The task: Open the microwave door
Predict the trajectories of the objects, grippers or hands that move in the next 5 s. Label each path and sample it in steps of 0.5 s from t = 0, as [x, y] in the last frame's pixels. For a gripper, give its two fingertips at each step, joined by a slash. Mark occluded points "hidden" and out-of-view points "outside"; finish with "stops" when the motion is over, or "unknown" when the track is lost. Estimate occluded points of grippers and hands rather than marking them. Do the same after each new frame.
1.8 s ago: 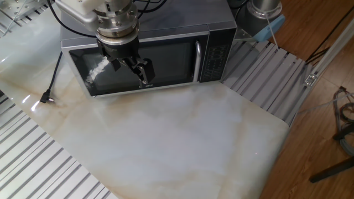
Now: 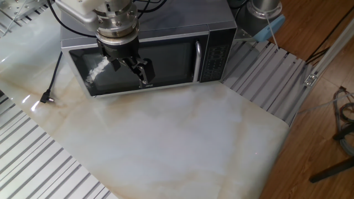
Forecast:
gripper: [144, 83]/[119, 68] [144, 83]/[119, 68] [144, 83]/[119, 68] [130, 78]/[130, 78] [128, 79]/[128, 79] [137, 77]/[137, 77] [160, 76]/[160, 75] [182, 72]/[181, 72] [193, 71]/[192, 71] [195, 68]/[195, 68] [196, 65]/[191, 64]

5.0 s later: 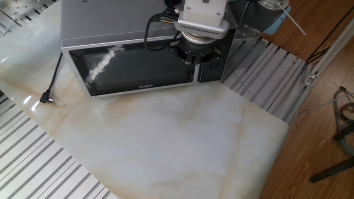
gripper: [196, 65]/[192, 64] [195, 64]/[187, 63] [189, 64]/[186, 64] [194, 67]/[185, 66] [201, 64]/[188, 63] [204, 61]/[191, 59] [204, 57]/[189, 55] [204, 54]/[190, 52] [206, 53]/[192, 52] stops

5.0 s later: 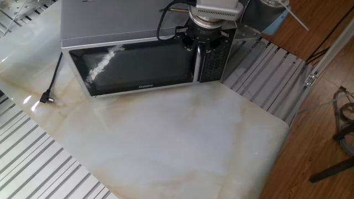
microwave door with silver handle: [141, 64] [141, 64] [141, 64] [141, 64] [141, 64] [141, 66] [141, 70] stops
gripper: [204, 52]/[193, 51] [200, 52]/[198, 52] [198, 54]/[198, 54] [197, 54]/[197, 54] [195, 55]/[195, 55] [195, 58]/[195, 58] [201, 65]/[191, 64] [199, 66]/[183, 65] [198, 66]/[184, 65] [208, 64]/[190, 62] [216, 64]/[197, 62]

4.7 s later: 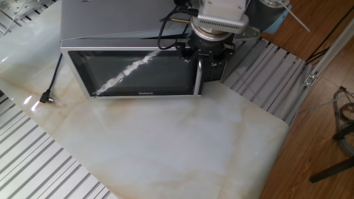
microwave door with silver handle: [141, 71] [141, 71] [141, 69] [141, 67] [141, 67] [141, 67] [141, 67] [141, 69] [141, 72] [140, 76] [140, 80]
gripper: [210, 64]/[192, 62] [216, 63]/[197, 61] [210, 54]/[191, 52] [197, 41]/[182, 40] [188, 31]/[179, 30] [184, 27]/[180, 26] [184, 27]/[183, 26] [185, 28]/[185, 28] [182, 34]/[182, 34] [178, 43]/[177, 43] [176, 53]/[175, 53]

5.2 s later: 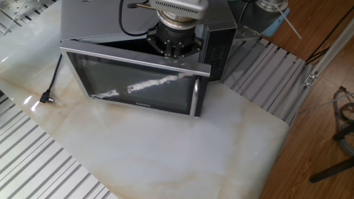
microwave door with silver handle: [139, 82] [138, 86] [136, 93] [136, 92] [137, 91] [136, 94] [134, 97] stops
gripper: [174, 58]/[173, 58] [170, 65]/[169, 65] [172, 65]/[172, 65] [177, 68]/[176, 68] [178, 76]/[178, 75] [174, 81]/[174, 81] [165, 82]/[165, 82] [154, 82]/[154, 82] [162, 83]/[162, 83] [167, 86]/[167, 86] [164, 83]/[164, 83]

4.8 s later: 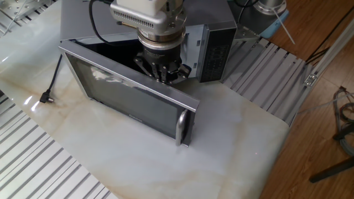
gripper: [166, 85]/[166, 85] [163, 81]/[163, 81] [163, 79]/[162, 79] [160, 89]/[159, 89] [158, 84]/[158, 83] [157, 84]/[157, 84] [152, 91]/[152, 91] [149, 79]/[149, 79] [140, 55]/[139, 55] [131, 50]/[130, 49] [118, 51]/[117, 51]

